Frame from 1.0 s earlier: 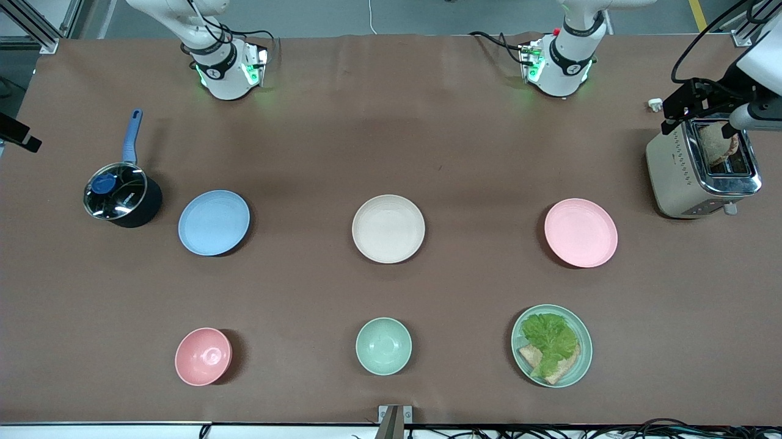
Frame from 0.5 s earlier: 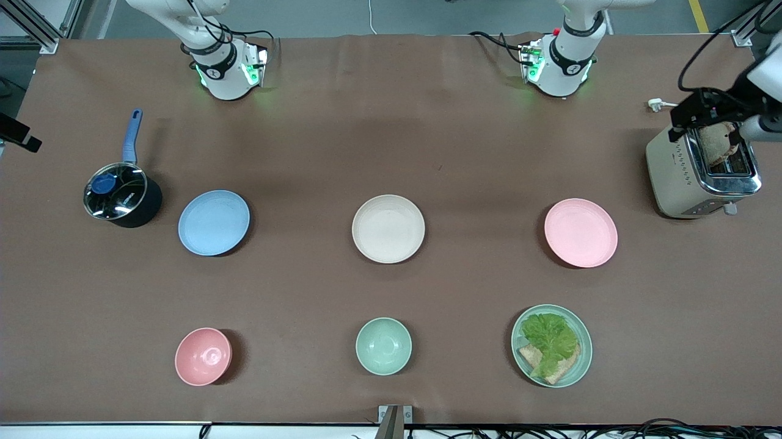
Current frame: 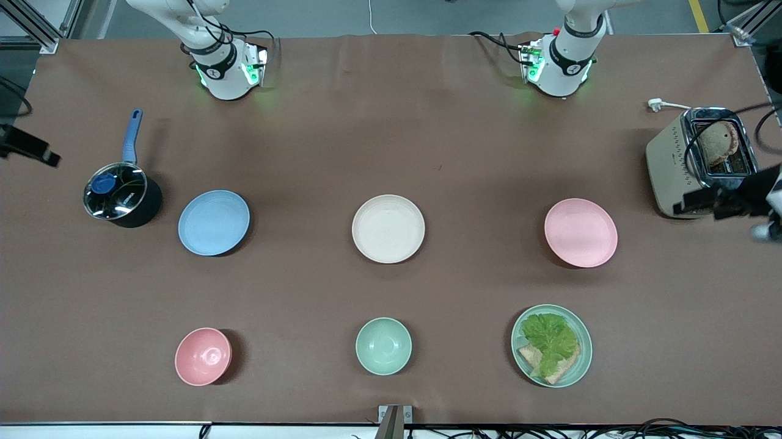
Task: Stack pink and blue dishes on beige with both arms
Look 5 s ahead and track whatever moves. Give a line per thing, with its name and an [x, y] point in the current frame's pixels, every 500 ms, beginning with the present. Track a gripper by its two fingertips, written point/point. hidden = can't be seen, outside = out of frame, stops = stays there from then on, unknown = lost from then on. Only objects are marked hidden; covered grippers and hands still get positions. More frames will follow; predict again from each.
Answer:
pink plate: [580, 233] [580, 233] [580, 233] [579, 234] [574, 239] [493, 229] [419, 219] [400, 223] [394, 226] stops
blue plate: [214, 223] [214, 223] [214, 223] [214, 223] [214, 223] [214, 223] [217, 223] [193, 224] [221, 228] [302, 230] [369, 224]
robot's left gripper: [676, 211]/[713, 216] [641, 235]/[669, 245] [614, 231]/[633, 241] [611, 238]/[616, 241] [609, 248]/[610, 249] [529, 233]/[530, 233] [450, 214]/[452, 214] [431, 219]/[432, 219] [419, 219]/[433, 218] [473, 233]/[506, 226] [603, 212]/[647, 206]
robot's right gripper: [13, 156]/[58, 163] [95, 215]/[130, 215] [132, 233]/[160, 227] [164, 235]/[189, 229] [177, 234]/[196, 229] [181, 232]/[196, 228] [189, 230]/[192, 229] [169, 228]/[170, 228] [171, 227]/[173, 227] [264, 230]/[265, 230] [347, 215]/[348, 215]

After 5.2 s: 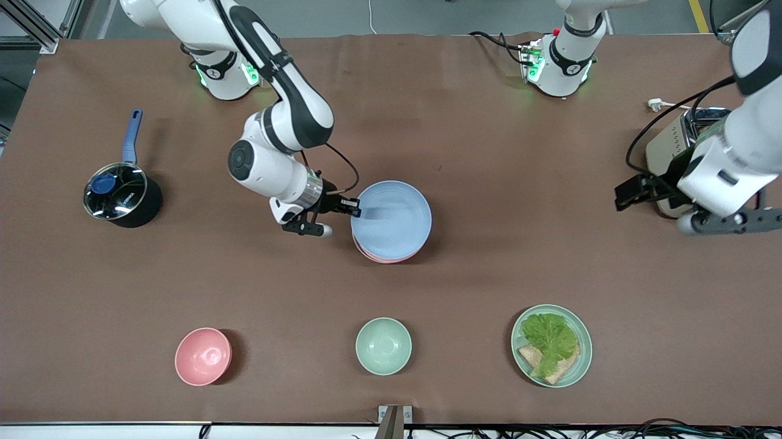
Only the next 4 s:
robot's left gripper: [621, 204]/[670, 202] [674, 143]/[732, 146] [672, 127]/[729, 129] [673, 126]/[730, 128] [674, 126]/[731, 128] [664, 125]/[720, 128] stops
robot's right gripper: [357, 213]/[359, 213] [361, 215]/[362, 215] [358, 216]/[363, 217] [330, 228]/[355, 233] [244, 248]/[275, 252] [162, 236]/[201, 242] [70, 188]/[110, 199] [4, 149]/[46, 161] outside/[43, 161]

